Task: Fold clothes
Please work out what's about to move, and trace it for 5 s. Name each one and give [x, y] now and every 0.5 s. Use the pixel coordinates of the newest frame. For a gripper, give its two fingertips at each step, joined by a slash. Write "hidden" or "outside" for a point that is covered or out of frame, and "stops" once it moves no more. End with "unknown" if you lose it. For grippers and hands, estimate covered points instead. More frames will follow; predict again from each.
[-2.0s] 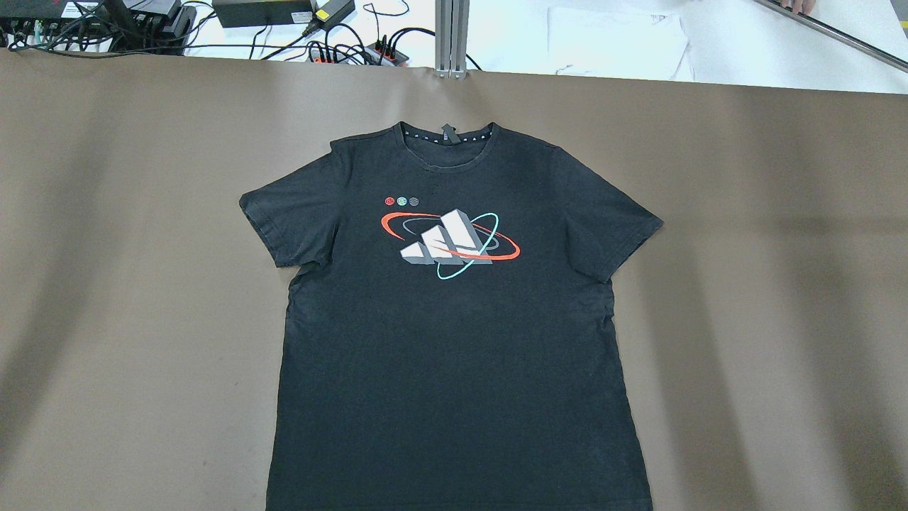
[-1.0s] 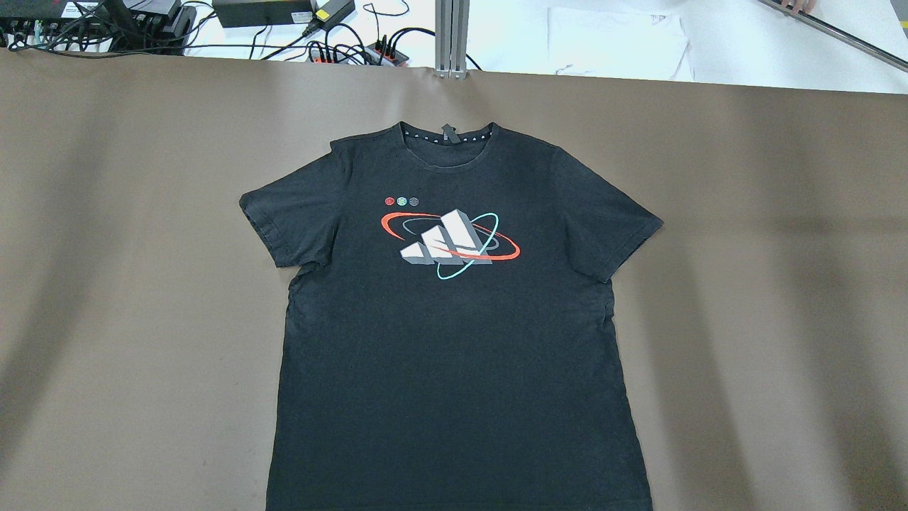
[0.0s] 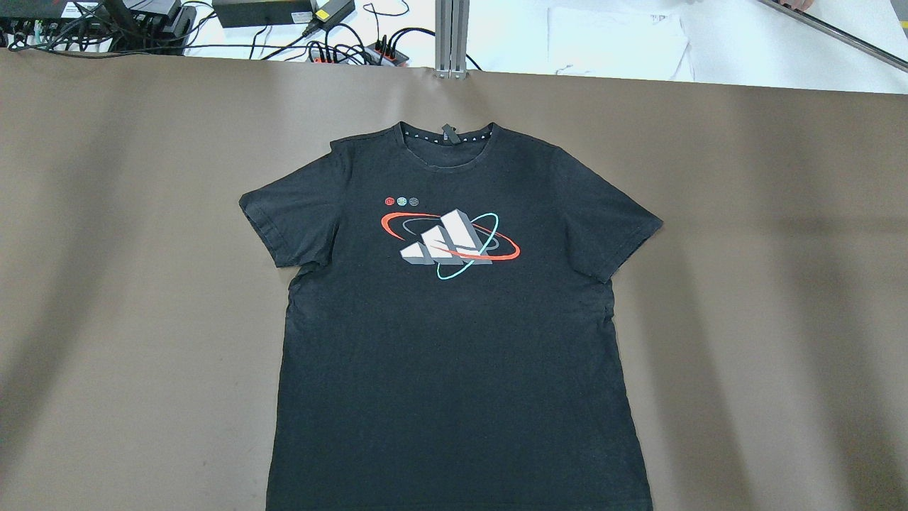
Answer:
robot's left gripper: outside outside [22, 90]/[76, 107] [116, 117]/[162, 125] [150, 112]/[195, 118] [180, 117]/[224, 122] [206, 126]/[250, 130] [208, 125]/[252, 130] stops
robot's right gripper: outside outside outside [847, 161]/[901, 151] [760, 182]/[808, 178] [692, 191]/[735, 190] [657, 198]/[699, 198] [646, 208]/[688, 210] [637, 217]/[677, 219] [631, 224]/[669, 225] [646, 225]/[648, 225]

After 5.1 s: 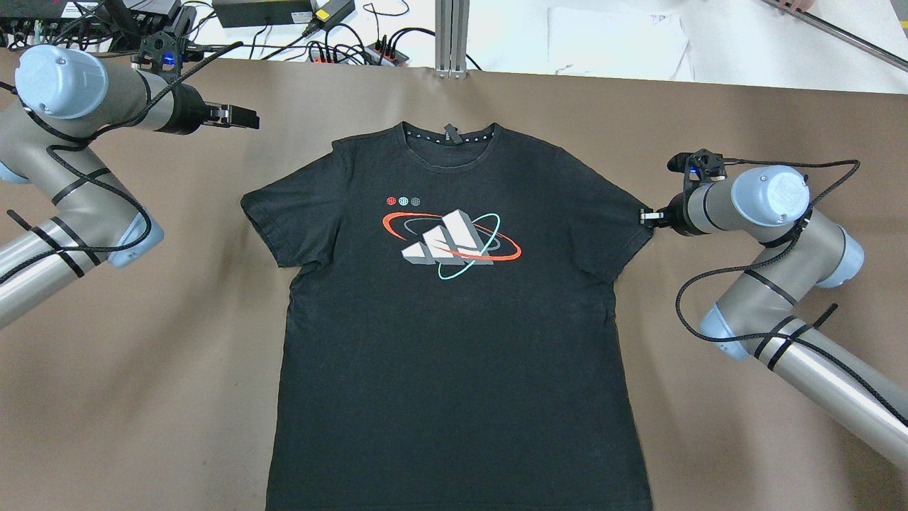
robot's left gripper: [213, 120]/[257, 124] [212, 120]/[257, 124] [210, 122]/[254, 126] [208, 125]/[252, 129] [207, 126]/[251, 131] [209, 127]/[254, 132] [230, 155]/[272, 161] [231, 182]/[272, 190] [234, 194]/[272, 202] [235, 202]/[272, 209] [245, 205]/[262, 208]
robot's right gripper: [646, 225]/[648, 225] [641, 219]/[643, 220] [596, 199]/[598, 199] [512, 215]/[514, 215] [490, 220]/[492, 220] [485, 209]/[509, 212] [496, 179]/[541, 187] stops

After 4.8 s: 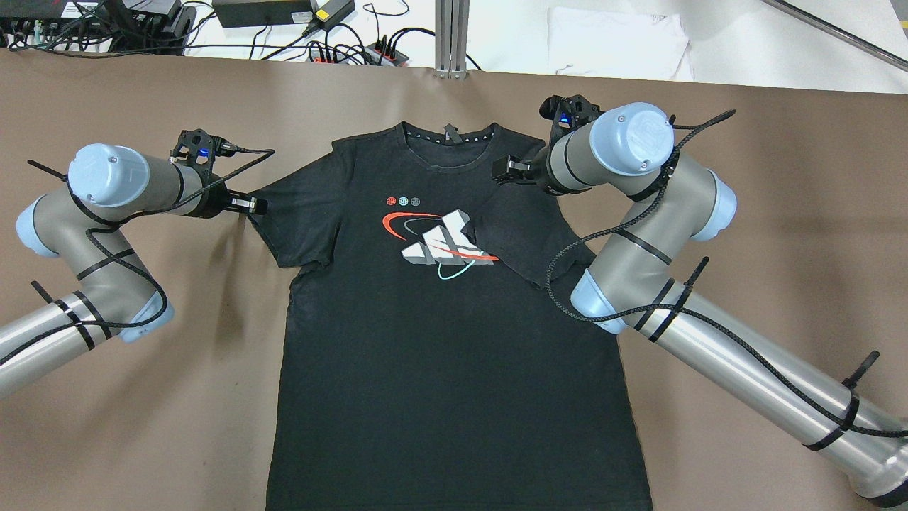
robot's left gripper: [241, 204]/[267, 209] [253, 204]/[258, 205] [267, 200]/[268, 200] [305, 182]/[305, 182] [390, 180]/[390, 180] [427, 178]/[427, 178] [419, 177]/[434, 177] [385, 177]/[433, 175] [319, 208]/[368, 201] [241, 248]/[288, 232] [222, 295]/[268, 278]
robot's right gripper: [500, 180]/[545, 189] [500, 180]/[545, 189] [500, 180]/[545, 189] [501, 180]/[545, 189] [504, 183]/[549, 191] [507, 184]/[551, 193] [510, 184]/[554, 193] [508, 184]/[552, 193] [531, 226]/[576, 238] [577, 275]/[623, 287] [629, 333]/[673, 345]

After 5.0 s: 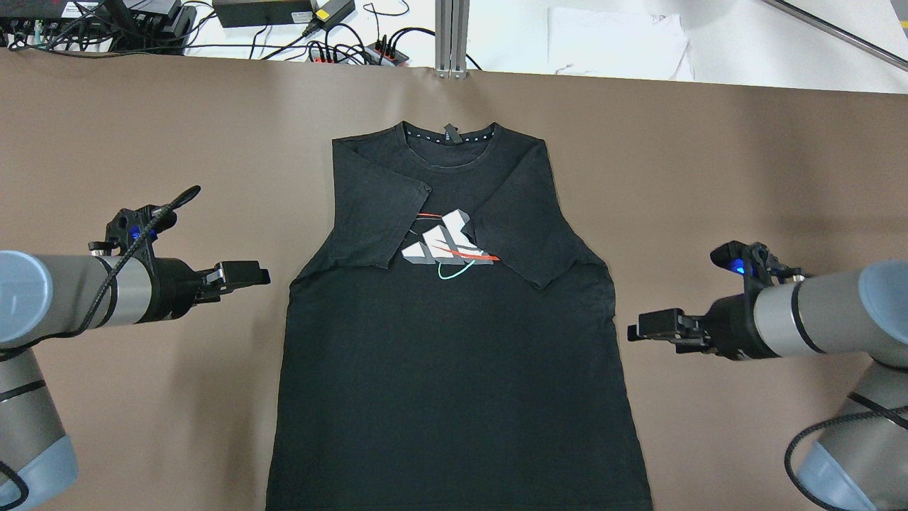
robot's left gripper: [222, 294]/[268, 277] [198, 344]/[246, 329] [196, 357]/[244, 343] [194, 355]/[243, 341] [193, 354]/[242, 341] [193, 353]/[242, 340] [193, 361]/[242, 348] [219, 417]/[267, 407] [244, 483]/[291, 476] outside/[297, 509] outside/[296, 510]
robot's right gripper: [628, 332]/[672, 345] [660, 408]/[702, 415] [635, 465]/[678, 467] [620, 504]/[664, 505] [620, 509]/[663, 510] [628, 507]/[645, 508] [630, 506]/[631, 506] stops

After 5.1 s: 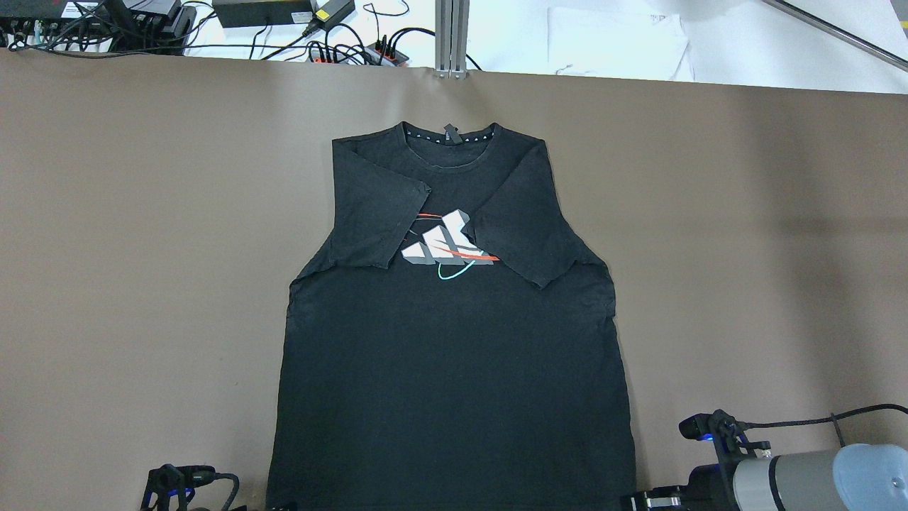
black t-shirt: [453, 334] [453, 334] [453, 335] [454, 338] [455, 354] [454, 362] [452, 349] [450, 304] [448, 277] [447, 264] [447, 253]
robot's left gripper: outside/[297, 510] [270, 504]/[300, 501] [292, 502]/[293, 501] [274, 503]/[275, 503] outside outside [249, 427]/[250, 427] [266, 287]/[267, 287] [270, 213]/[271, 212] [273, 182]/[275, 181] [278, 167]/[279, 166]
robot's right gripper: [623, 505]/[624, 505] [622, 504]/[624, 504] [623, 504]/[625, 504] [639, 501]/[640, 501] outside outside [650, 420]/[651, 421] [637, 309]/[638, 310] [621, 228]/[622, 229] [603, 184]/[604, 185] [610, 173]/[611, 174]

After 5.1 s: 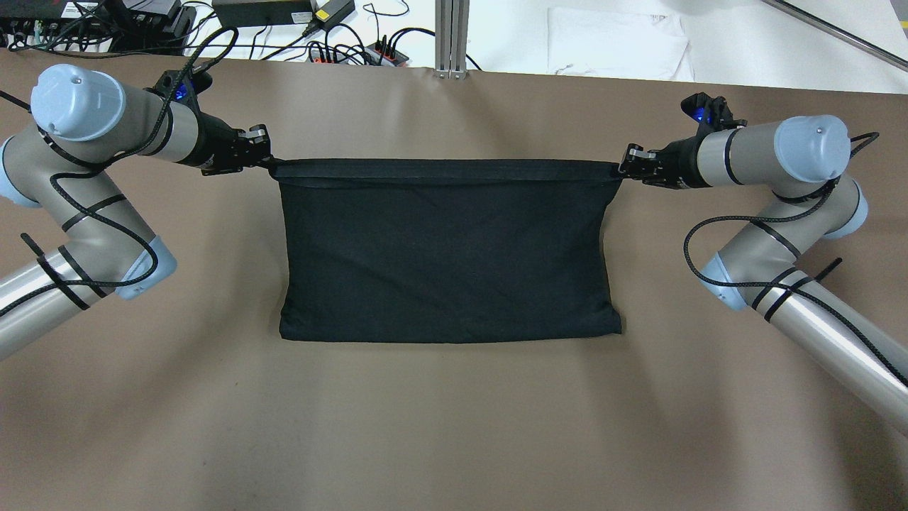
robot's left gripper: [272, 163]/[273, 163] [275, 147]/[276, 146] [287, 143]/[288, 142] [269, 146]/[295, 133] [257, 145]/[298, 123] [254, 140]/[294, 118] [252, 141]/[293, 120] [246, 145]/[287, 125] stops
robot's right gripper: [612, 173]/[612, 173] [596, 158]/[597, 159] [584, 154]/[585, 155] [576, 153]/[598, 165] [572, 204]/[607, 222] [575, 278]/[610, 299] [590, 308]/[626, 330] [578, 322]/[614, 343] [583, 330]/[595, 337] [593, 323]/[594, 323] [573, 362]/[574, 362]

